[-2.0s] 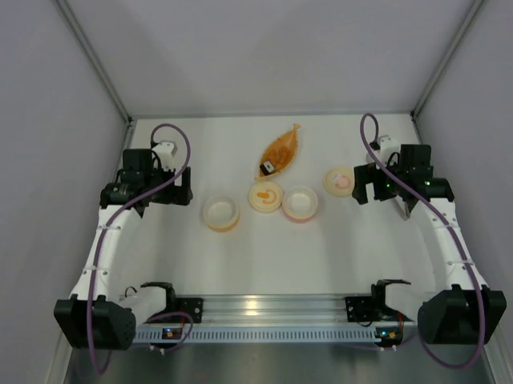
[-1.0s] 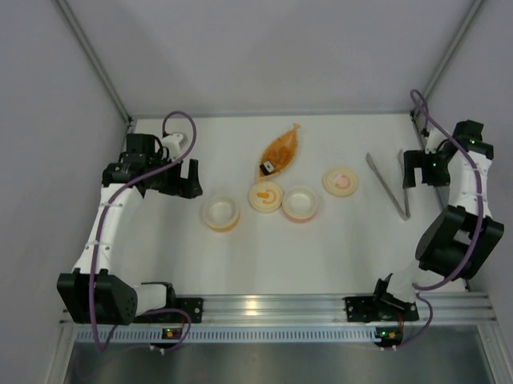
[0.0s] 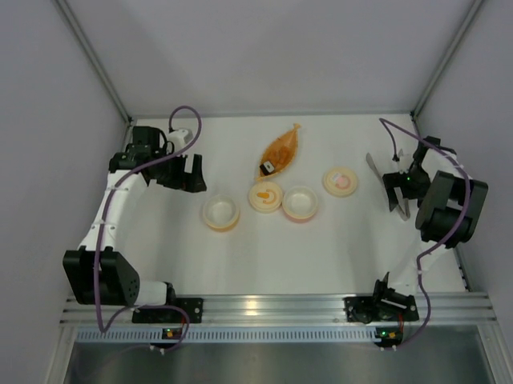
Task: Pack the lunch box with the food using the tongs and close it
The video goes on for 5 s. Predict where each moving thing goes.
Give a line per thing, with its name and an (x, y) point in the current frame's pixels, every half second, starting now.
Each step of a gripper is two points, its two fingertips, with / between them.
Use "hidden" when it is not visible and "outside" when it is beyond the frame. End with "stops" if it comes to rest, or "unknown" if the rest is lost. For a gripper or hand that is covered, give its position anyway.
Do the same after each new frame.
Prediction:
metal tongs: (393, 184) (393, 184) (393, 184) (394, 182) (396, 165) (397, 146) (348, 141) (320, 144) (308, 143) (302, 146) (303, 156)
robot's left gripper: (183, 183)/(206, 188) (187, 182)/(209, 186) (190, 182)/(211, 185) (188, 181)/(210, 184) (185, 179)/(208, 183) (183, 178)/(206, 181) (178, 177)/(201, 179) (180, 179)/(203, 180) (177, 179)/(201, 180) stops
robot's right gripper: (391, 210)/(417, 207) (386, 202)/(412, 199) (380, 195)/(405, 192) (387, 193)/(401, 192) (394, 172)/(407, 171) (394, 156)/(405, 154) (348, 149)/(358, 146) (317, 153)/(327, 148) (307, 148)/(317, 145) (300, 151)/(311, 149) (300, 164)/(310, 162)

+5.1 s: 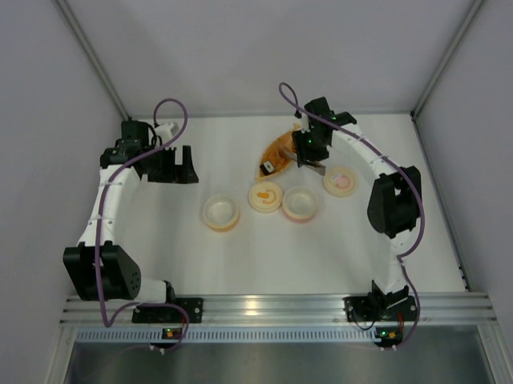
metal tongs: (303, 159) (302, 160) (300, 158) (306, 155) (332, 170) (335, 189) (337, 201) (336, 201) (336, 202) (329, 190) (315, 170)
orange fried food piece: (285, 150) (286, 149) (284, 147) (285, 145) (301, 157) (304, 179) (305, 193) (305, 194) (305, 197) stops
robot's right gripper: (299, 166)/(310, 163) (297, 168)/(306, 166) (297, 167)/(303, 165) (302, 150)/(308, 148) (333, 177)/(338, 172) (341, 207)/(345, 202) (339, 207)/(343, 203) (338, 208)/(342, 203) (338, 209)/(343, 203) (336, 199)/(343, 190) (313, 164)/(321, 159)

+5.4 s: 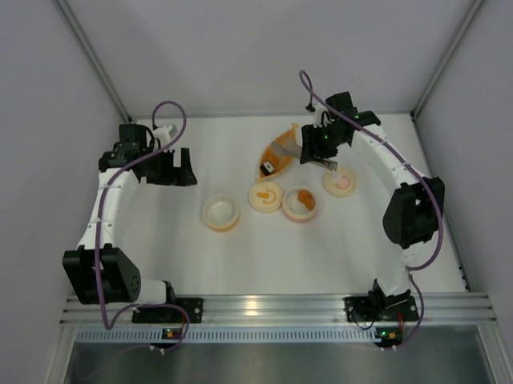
metal tongs: (304, 154) (297, 158) (293, 159) (294, 161) (295, 158) (298, 150) (319, 165) (331, 201) (332, 203) (330, 202) (327, 203)
orange fried food piece: (274, 158) (274, 158) (274, 158) (275, 157) (277, 155) (277, 147) (288, 160) (300, 198) (301, 199) (300, 199) (297, 205)
robot's right gripper: (301, 162)/(311, 160) (294, 164)/(305, 163) (290, 166)/(300, 165) (291, 167)/(298, 167) (293, 162)/(297, 162) (296, 155)/(301, 154) (322, 166)/(326, 163) (332, 211)/(336, 208) (331, 209)/(335, 206) (329, 209)/(333, 206) (326, 212)/(335, 206)

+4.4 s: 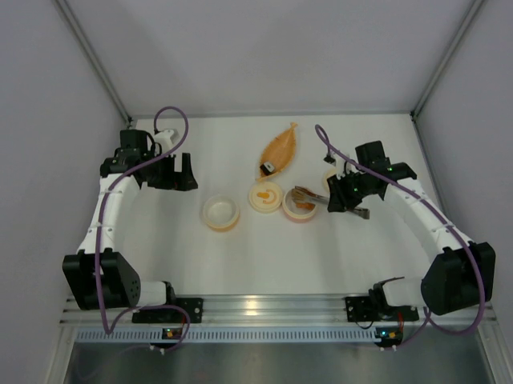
metal tongs: (330, 202) (328, 203) (319, 171) (302, 161) (296, 163) (295, 164) (294, 165) (295, 166) (300, 166) (301, 155) (269, 177)
black and white sushi roll: (267, 168) (267, 168) (267, 168) (267, 168) (267, 168) (267, 168) (267, 168) (267, 168) (268, 167) (268, 154) (233, 178)
robot's left gripper: (173, 183)/(197, 186) (173, 183)/(197, 186) (173, 183)/(197, 186) (174, 184)/(197, 186) (176, 183)/(198, 186) (176, 181)/(198, 184) (176, 182)/(198, 185) (176, 182)/(199, 185) (177, 183)/(199, 186) (177, 180)/(199, 182) (166, 179)/(187, 176)
robot's right gripper: (329, 209)/(333, 206) (326, 212)/(335, 206) (320, 179)/(328, 174) (300, 169)/(309, 166) (297, 170)/(306, 166) (295, 171)/(304, 166) (295, 174)/(304, 169) (296, 173)/(303, 169) (300, 172)/(305, 170) (301, 163)/(305, 161) (274, 180)/(278, 174)

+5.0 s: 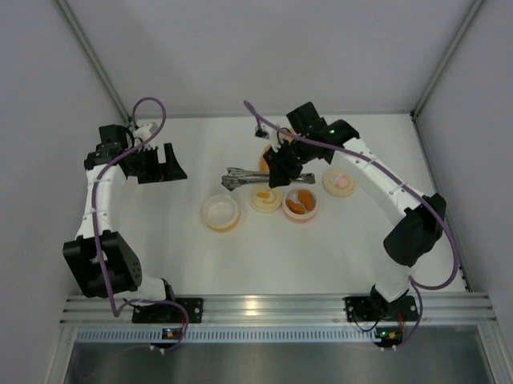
metal tongs: (266, 178) (259, 195) (251, 203) (250, 208) (253, 221) (255, 222) (255, 222) (255, 222) (255, 222) (255, 222) (264, 229)
black and white sushi roll: (231, 180) (227, 200) (224, 210) (223, 211) (222, 213) (222, 213) (222, 213) (222, 213) (222, 213) (222, 213) (220, 217)
robot's right gripper: (271, 185)/(275, 179) (261, 211)/(264, 204) (254, 208)/(257, 202) (250, 211)/(254, 203) (247, 205)/(252, 196) (281, 216)/(288, 202) (286, 228)/(290, 215) (273, 219)/(276, 211) (272, 222)/(275, 215) (275, 224)/(277, 220) (287, 228)/(288, 228)

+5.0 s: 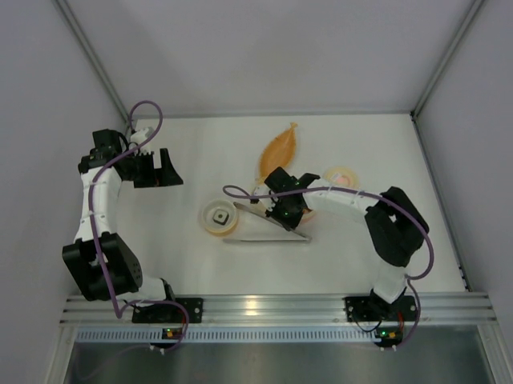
metal tongs: (264, 229) (288, 203) (390, 183) (392, 190) (389, 196) stops
robot's left gripper: (161, 183)/(182, 181) (161, 183)/(182, 181) (159, 180)/(180, 178) (156, 176)/(178, 175) (170, 176)/(194, 181) (208, 169)/(229, 179) (208, 172)/(229, 182) (206, 175)/(227, 185) stops
robot's right gripper: (287, 228)/(288, 228) (312, 206)/(313, 206) (405, 199)/(406, 199) (408, 205)/(408, 205) (393, 206)/(412, 207) (355, 168)/(361, 165) (342, 180)/(345, 179) (349, 190)/(356, 192) (348, 185)/(354, 187) (353, 162)/(361, 162) (346, 166)/(356, 164)

